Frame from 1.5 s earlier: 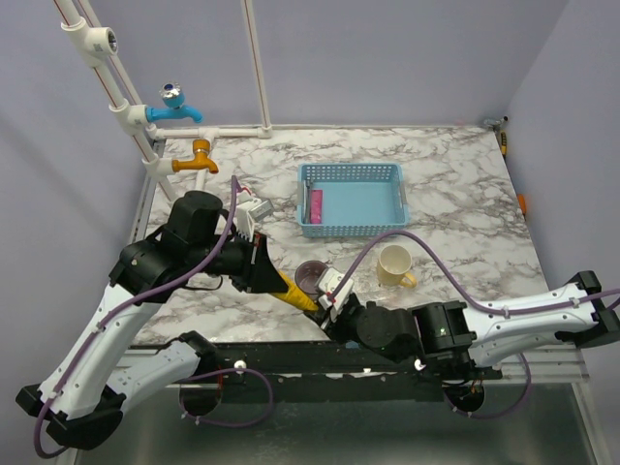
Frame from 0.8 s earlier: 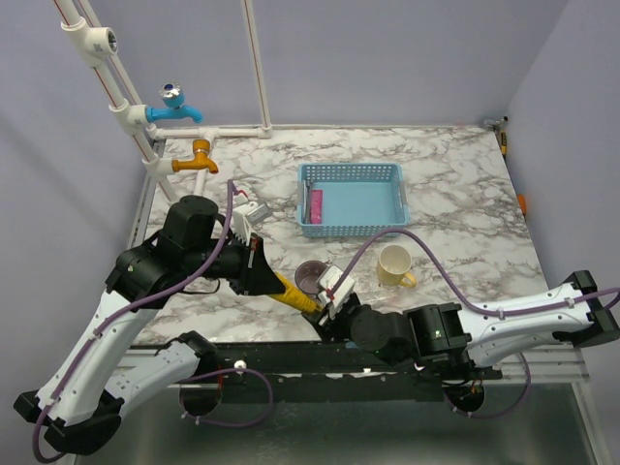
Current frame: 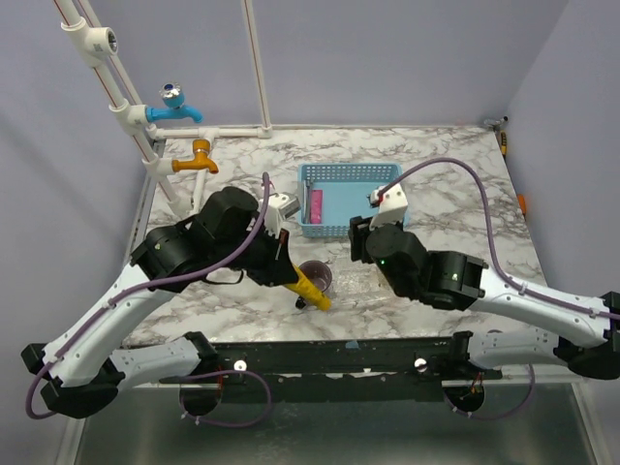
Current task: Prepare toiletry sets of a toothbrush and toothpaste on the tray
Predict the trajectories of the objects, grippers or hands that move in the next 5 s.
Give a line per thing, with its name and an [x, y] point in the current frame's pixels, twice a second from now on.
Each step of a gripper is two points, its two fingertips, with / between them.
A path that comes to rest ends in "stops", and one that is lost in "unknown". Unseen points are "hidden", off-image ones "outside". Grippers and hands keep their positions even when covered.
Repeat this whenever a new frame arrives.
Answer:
yellow toothpaste tube: [305, 288] [323, 270] [340, 253] [346, 248] [347, 250] [350, 253] [351, 255] [350, 258] [350, 261] [349, 261] [347, 265]
robot's left gripper: [298, 278]/[298, 278] [322, 256]/[323, 256] [344, 240]/[344, 240] [348, 238]/[348, 238] [349, 243]/[349, 243] [351, 245]/[351, 245] [352, 247]/[352, 247] [351, 249]/[352, 249] [351, 251]/[351, 251] [352, 251]/[352, 252] [350, 257]/[350, 257]
robot's right gripper: [350, 229]/[373, 223] [387, 213]/[409, 213] [395, 222]/[416, 225] [396, 227]/[417, 231] stops

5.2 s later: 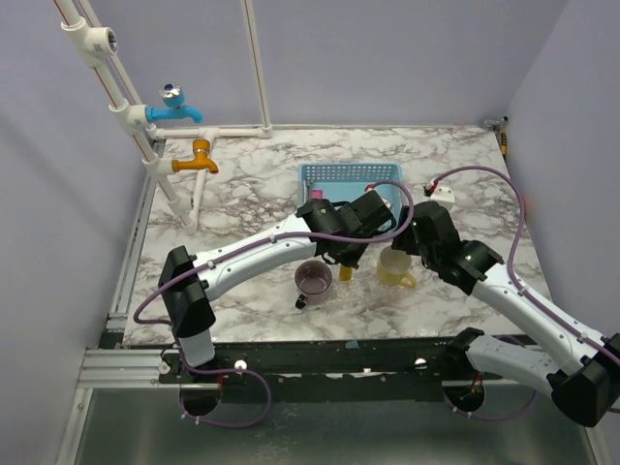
robot's left gripper: [348, 259]/[348, 259] [346, 257]/[346, 257] [348, 255]/[348, 255] [348, 255]/[348, 255] [346, 258]/[346, 258] [344, 256]/[348, 259] [341, 252]/[351, 258] [334, 229]/[355, 240] [292, 225]/[322, 238] [257, 241]/[293, 255] [248, 249]/[283, 264]
robot's right gripper: [396, 232]/[417, 235] [396, 233]/[417, 236] [395, 233]/[416, 237] [395, 234]/[416, 237] [394, 234]/[416, 237] [394, 234]/[416, 237] [392, 232]/[415, 236] [383, 219]/[405, 222] [355, 206]/[377, 208] [327, 201]/[350, 203] [314, 206]/[335, 208]

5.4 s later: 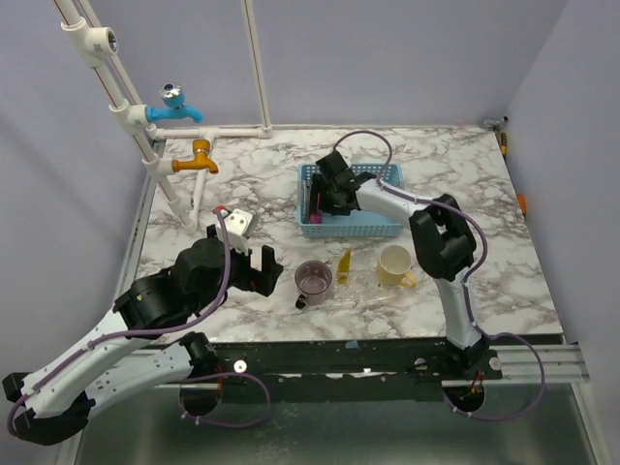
pink toothpaste tube: [316, 207] [316, 207] [316, 207] [317, 207] [319, 207] [318, 207] [318, 207] [320, 207] [325, 196] [332, 187] [319, 200]
robot's left gripper: [247, 251]/[282, 266] [245, 251]/[280, 266] [245, 251]/[280, 266] [244, 251]/[279, 266] [244, 251]/[279, 266] [244, 251]/[279, 266] [244, 251]/[279, 265] [244, 251]/[280, 265] [244, 251]/[279, 265] [244, 251]/[280, 265] [260, 249]/[293, 260]
robot's right gripper: [310, 211]/[331, 213] [311, 209]/[323, 211] [312, 208]/[321, 209] [321, 202]/[326, 203] [318, 198]/[330, 201] [316, 209]/[328, 211] [313, 210]/[325, 212] [317, 211]/[322, 211] [326, 198]/[330, 199] [333, 185]/[337, 186] [319, 201]/[323, 202]

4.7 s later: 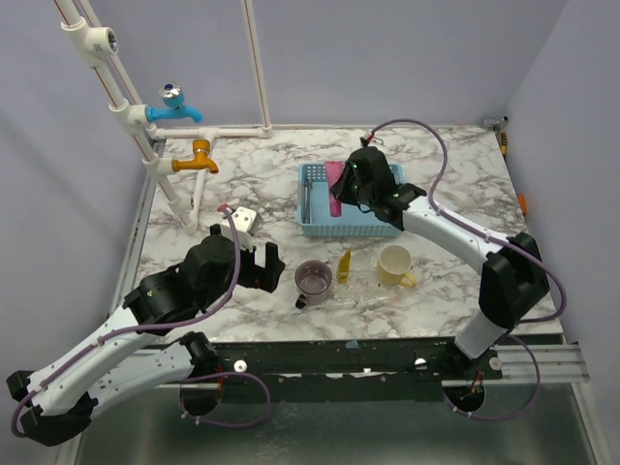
pink toothpaste tube: [334, 187] [309, 209] [303, 217] [297, 221] [295, 221] [295, 225] [298, 255] [292, 294] [287, 311] [284, 314] [282, 316]
robot's left gripper: [248, 251]/[283, 264] [267, 248]/[299, 259] [279, 247]/[309, 255] [288, 249]/[308, 254] [294, 248]/[303, 250] [292, 253]/[301, 255] [290, 284]/[296, 289] [275, 325]/[278, 333] [269, 338]/[271, 347] [266, 342]/[267, 351] [265, 344]/[266, 353]
robot's right gripper: [332, 190]/[336, 191] [309, 212]/[312, 213] [301, 221]/[304, 222] [293, 227]/[297, 227] [291, 226]/[294, 227] [297, 226]/[309, 228] [324, 234]/[341, 228] [325, 273]/[336, 254] [304, 311]/[307, 291] [298, 320]/[298, 305] [291, 315]/[291, 310]

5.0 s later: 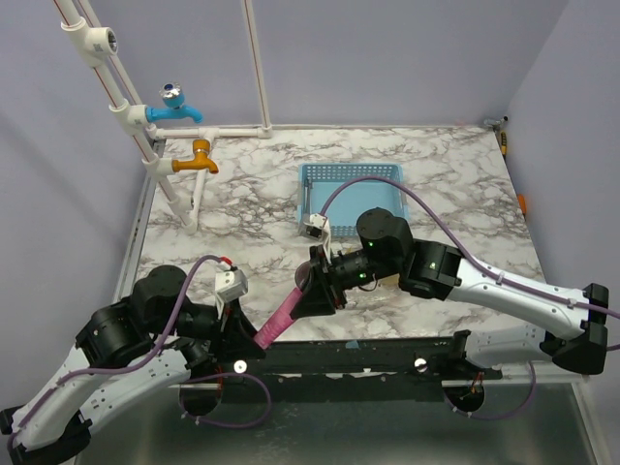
pink toothpaste tube: [282, 316] [283, 315] [300, 288] [337, 250] [365, 240] [368, 246] [365, 249] [363, 252] [362, 257] [361, 262] [360, 265]
robot's left gripper: [265, 344]/[266, 353] [266, 342]/[267, 354] [264, 300]/[277, 329] [252, 270]/[277, 294] [247, 271]/[275, 292] stops
robot's right gripper: [291, 315]/[291, 310] [291, 312]/[291, 312] [308, 290]/[308, 289] [351, 242]/[352, 242] [369, 239]/[370, 239] [378, 246]/[378, 246] [372, 243]/[373, 243] [367, 246]/[367, 246] [366, 251]/[366, 251] [363, 257]/[363, 257] [363, 262]/[364, 262]

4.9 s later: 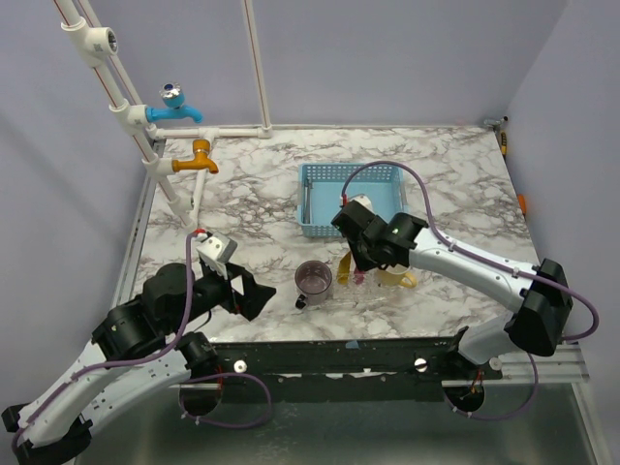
grey toothbrush: [308, 201] [308, 201] [308, 201] [308, 201] [308, 201] [308, 201] [310, 202] [311, 202] [314, 202] [318, 200] [322, 197]
robot's right gripper: [363, 262]/[364, 261] [359, 262]/[367, 259] [356, 248]/[366, 245] [337, 211]/[349, 208] [331, 193]/[342, 191] [317, 203]/[329, 201] [311, 207]/[323, 205] [307, 211]/[319, 210] [312, 211]/[323, 210] [320, 208]/[322, 208] [326, 208]/[327, 207]

